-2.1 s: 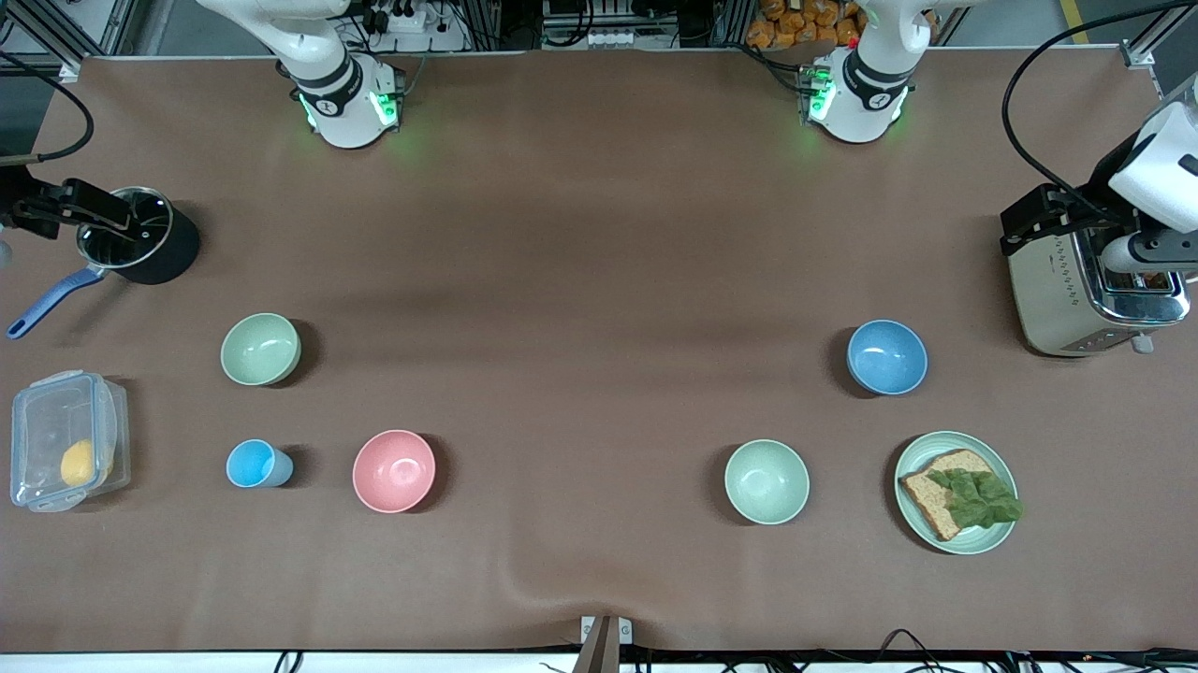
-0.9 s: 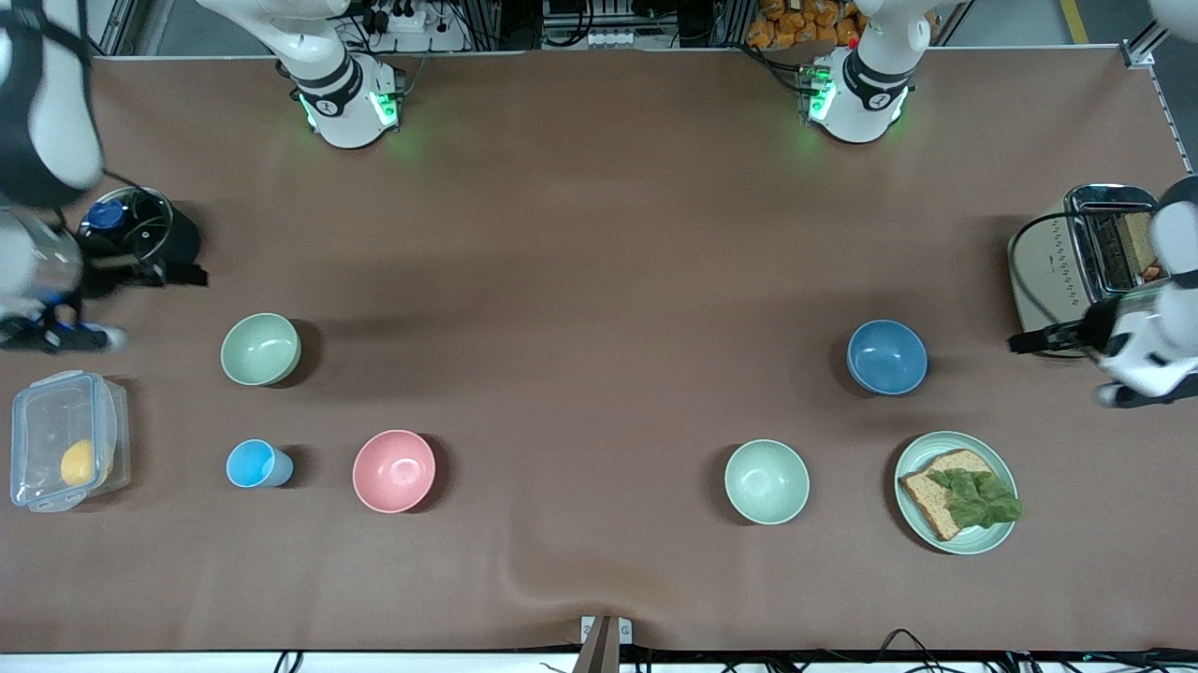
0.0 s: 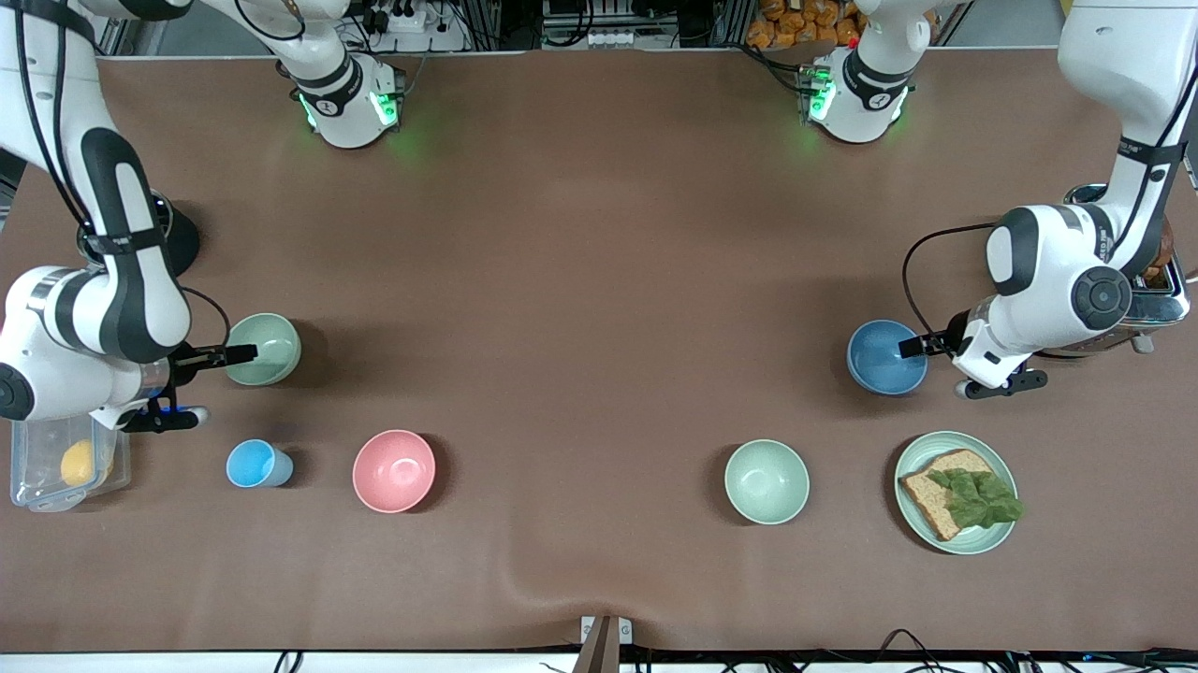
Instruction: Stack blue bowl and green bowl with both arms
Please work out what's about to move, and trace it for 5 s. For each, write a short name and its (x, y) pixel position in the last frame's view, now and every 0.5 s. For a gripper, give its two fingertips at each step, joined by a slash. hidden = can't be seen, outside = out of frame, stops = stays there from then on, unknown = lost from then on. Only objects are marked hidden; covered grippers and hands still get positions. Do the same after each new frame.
green bowl: (260, 350) (260, 349) (267, 347) (290, 347) (348, 350) (425, 350) (524, 349) (593, 352) (606, 362) stops
blue bowl: (885, 357) (885, 357) (885, 358) (890, 367) (904, 376) (909, 373) (888, 365) (853, 356) (803, 348) (756, 343) (702, 340)
robot's left gripper: (905, 354)/(952, 345) (901, 355)/(938, 348) (911, 354)/(921, 352) (920, 359)/(922, 359) (941, 372)/(943, 372) (951, 369)/(953, 368) (931, 361)/(933, 361) (905, 357)/(907, 357) (855, 347)/(857, 347) (798, 337)/(800, 337) (735, 331)/(737, 331)
robot's right gripper: (205, 355)/(252, 351) (217, 357)/(256, 347) (243, 352)/(254, 349) (261, 354)/(263, 353) (324, 351)/(326, 350) (401, 342)/(403, 343) (505, 338)/(508, 339) (563, 340)/(565, 342) (586, 344)/(588, 345) (591, 344)/(598, 349) (575, 339)/(607, 367)

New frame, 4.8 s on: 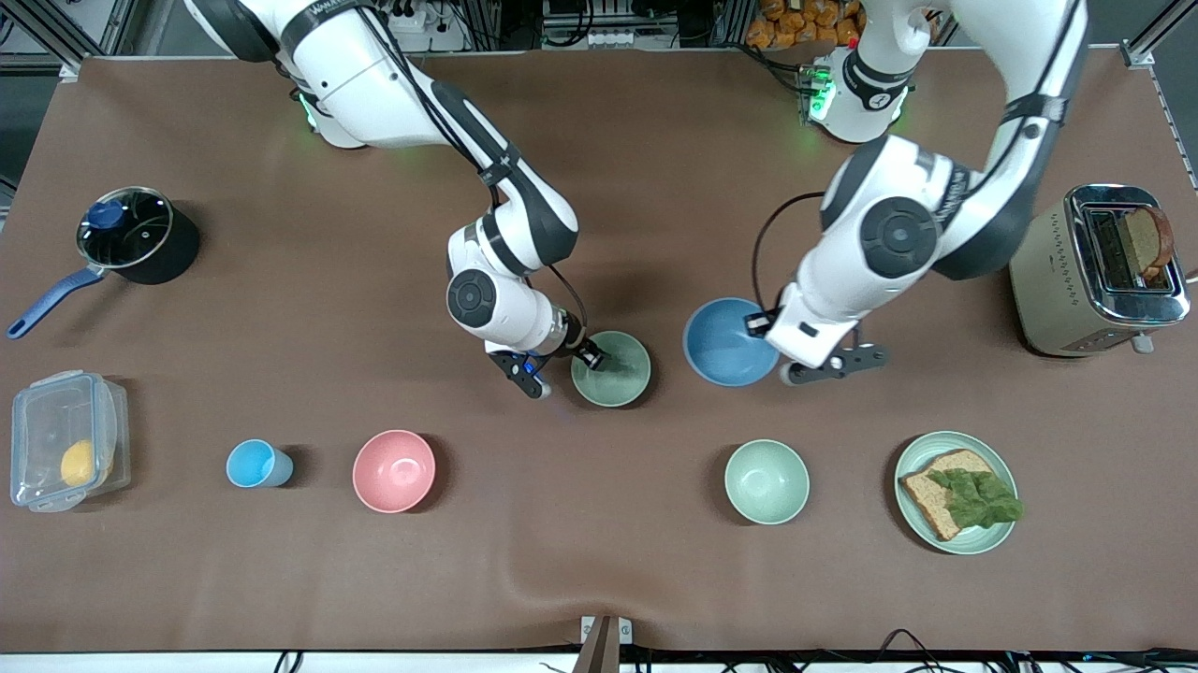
blue bowl: (730, 342) (663, 338) (638, 338) (622, 344) (619, 352) (615, 356) (610, 359) stops
robot's left gripper: (770, 334)/(772, 334) (699, 331)/(701, 331) (669, 326)/(672, 325) (659, 335)/(661, 335) (654, 344)/(656, 344) (653, 346)/(655, 346) (642, 350)/(644, 350) (640, 353)/(642, 353) (642, 354)/(643, 354) (636, 361)/(646, 358) (624, 380)/(669, 365)
robot's right gripper: (584, 339)/(606, 359) (551, 338)/(590, 366) (474, 346)/(517, 369) (513, 360)/(545, 394) (531, 378)/(553, 418) (553, 380)/(575, 420) (552, 381)/(574, 422) (552, 382)/(572, 423) (546, 387)/(562, 431) (556, 385)/(571, 429) (566, 381)/(582, 424)

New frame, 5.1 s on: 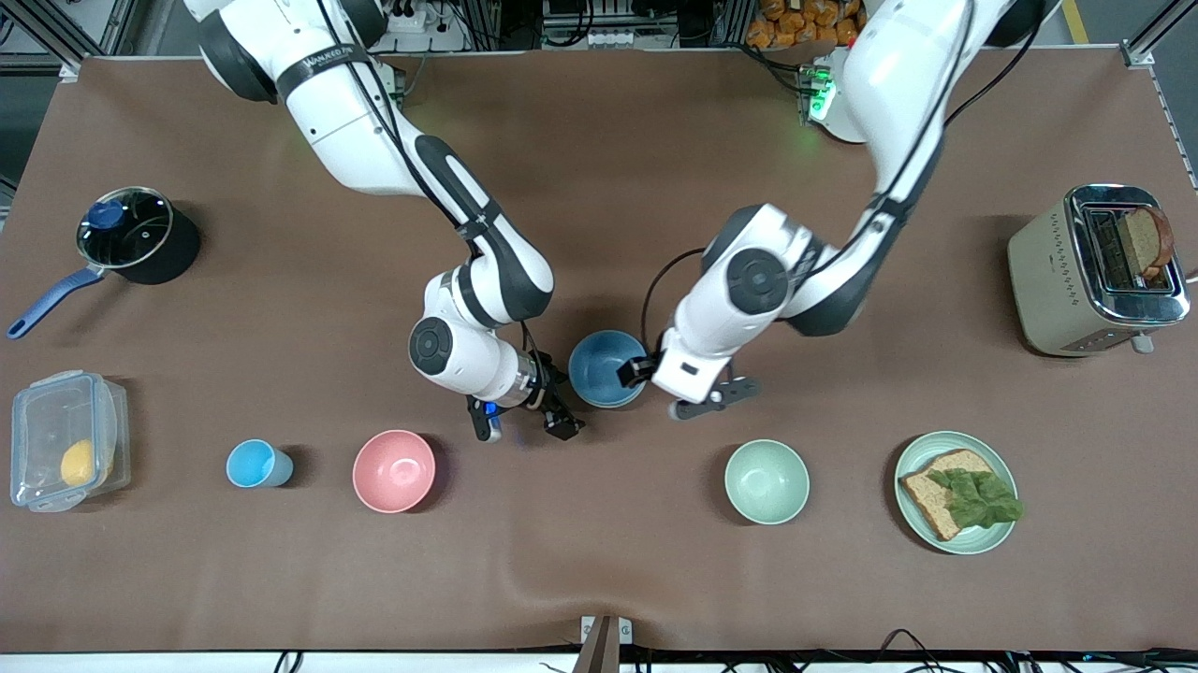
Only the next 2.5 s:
robot's left gripper: (634, 385)/(683, 368) (775, 368)/(830, 340) (934, 286)/(1001, 260) (996, 238)/(1073, 220) (1006, 235)/(1084, 218) (999, 224)/(1079, 215)
robot's right gripper: (565, 382)/(581, 426) (536, 385)/(558, 427) (434, 371)/(472, 404) (269, 323)/(323, 346) (120, 269)/(188, 277) (102, 234)/(179, 237)

